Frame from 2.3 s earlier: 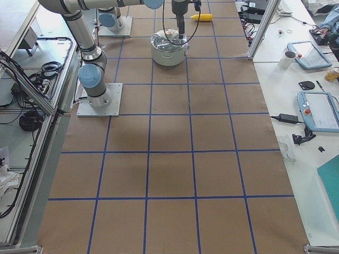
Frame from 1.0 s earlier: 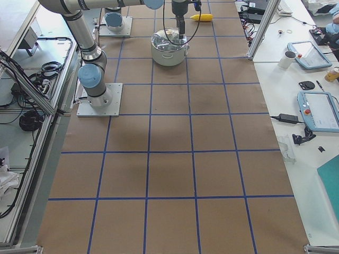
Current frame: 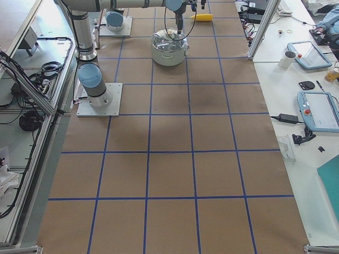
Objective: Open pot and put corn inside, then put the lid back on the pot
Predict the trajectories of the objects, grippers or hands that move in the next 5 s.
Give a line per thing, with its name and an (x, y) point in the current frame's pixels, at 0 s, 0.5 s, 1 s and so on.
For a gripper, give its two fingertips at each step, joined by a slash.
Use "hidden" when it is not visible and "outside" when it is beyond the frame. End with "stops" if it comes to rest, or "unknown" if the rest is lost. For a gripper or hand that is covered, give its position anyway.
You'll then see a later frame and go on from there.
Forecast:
glass pot lid: (169, 39) (169, 39) (169, 39) (169, 39) (169, 39) (171, 37) (172, 35) (174, 33) (175, 39) (173, 40) (171, 40)
yellow corn cob: (202, 17) (202, 17) (202, 17) (202, 17) (201, 17) (199, 12) (197, 7) (194, 1) (189, 6) (178, 17) (175, 24)
robot's left gripper: (203, 5)/(202, 10) (204, 10)/(203, 16) (204, 12)/(202, 18) (205, 14)/(203, 20) (205, 16)/(204, 21) (205, 17)/(204, 19) (203, 7)/(202, 9) (197, 2)/(197, 4) (191, 7)/(192, 9) (183, 18)/(183, 20) (174, 29)/(173, 31)
robot's right gripper: (178, 25)/(179, 34) (174, 29)/(175, 38) (172, 32)/(172, 40) (169, 31)/(169, 39) (169, 33)/(170, 39) (170, 34)/(170, 38) (172, 29)/(172, 33) (174, 27)/(174, 31) (176, 31)/(175, 36) (173, 32)/(173, 37) (171, 33)/(170, 38)

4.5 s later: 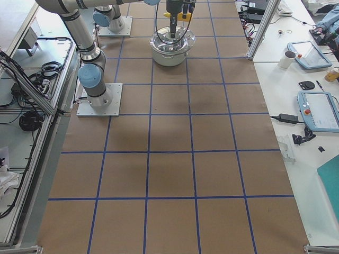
yellow corn cob: (178, 16) (175, 23) (172, 30) (170, 37) (170, 43) (170, 47) stops
robot's left gripper: (183, 18)/(183, 20) (174, 28)/(174, 31) (175, 34)/(174, 36) (173, 37)/(172, 40) (174, 35)/(171, 40) (174, 29)/(171, 36) (185, 7)/(185, 15) outside/(190, 2) outside outside outside

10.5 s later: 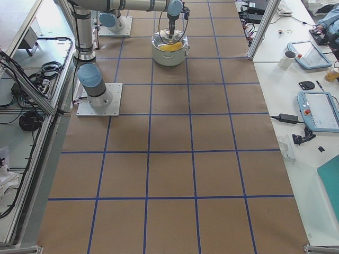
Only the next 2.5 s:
robot's right gripper: (170, 32)/(171, 39) (172, 27)/(172, 35) (175, 21)/(174, 31) (177, 29)/(177, 39) stops

